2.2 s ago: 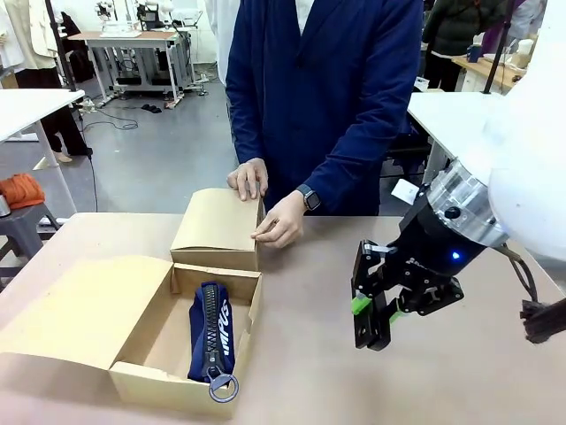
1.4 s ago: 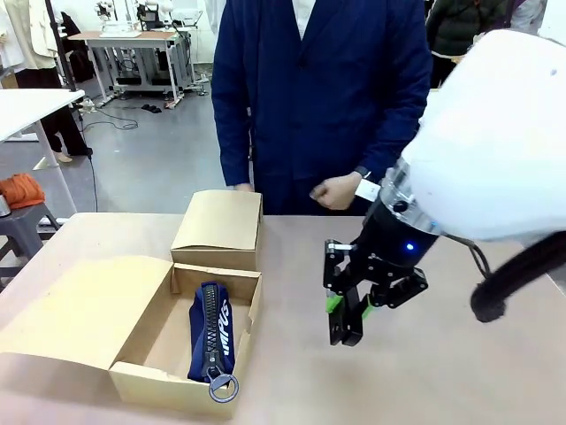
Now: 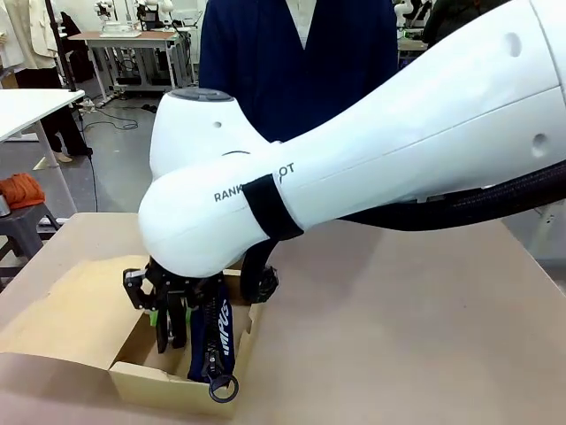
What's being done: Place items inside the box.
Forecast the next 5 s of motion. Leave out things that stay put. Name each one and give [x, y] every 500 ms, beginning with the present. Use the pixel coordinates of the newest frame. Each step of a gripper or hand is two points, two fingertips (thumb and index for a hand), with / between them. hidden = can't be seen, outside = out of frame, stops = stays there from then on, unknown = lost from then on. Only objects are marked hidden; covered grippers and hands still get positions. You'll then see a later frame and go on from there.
black stapler: [172, 324] [172, 336] [172, 348] [172, 355] stops
hand on the right: outside outside outside [373, 217]/[379, 227] outside [374, 218]/[381, 228] [390, 218]/[397, 228] [399, 219]/[406, 228] [391, 219]/[398, 228] [385, 219]/[392, 228] [385, 219]/[393, 228]
robot's right gripper: [188, 322]/[150, 325] [199, 309]/[143, 311] [202, 307]/[142, 309] [246, 277]/[190, 263] [361, 293]/[311, 261] [363, 272]/[320, 229] outside outside outside stops

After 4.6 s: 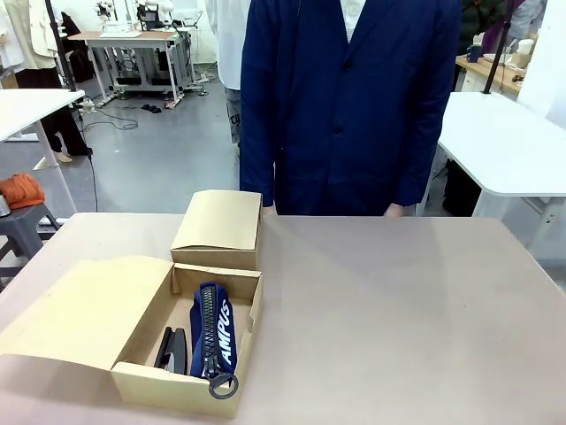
large cardboard box with hinged lid: [143, 332] [143, 332] [143, 332] [143, 332] [143, 332] [143, 332] [146, 328] [154, 320] [162, 311] [172, 315] [182, 322]
robot's left gripper: outside [21, 196]/[19, 211] [32, 253]/[40, 223] [34, 254]/[42, 223] outside/[13, 219] outside/[13, 261] [12, 331]/[41, 299] [35, 315]/[68, 284] [67, 293]/[103, 256] [127, 272]/[154, 240] [147, 267]/[163, 237]

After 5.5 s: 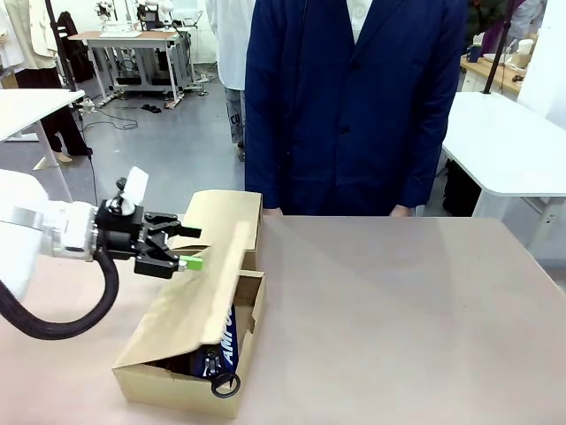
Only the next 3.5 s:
large cardboard box with hinged lid: [193, 329] [193, 338] stops
robot's left gripper: [199, 262]/[199, 233] [220, 300]/[222, 265] [221, 302]/[225, 265] [183, 284]/[189, 256] [179, 283]/[186, 256] [176, 281]/[182, 256] [157, 252]/[171, 252] [82, 223]/[89, 258]

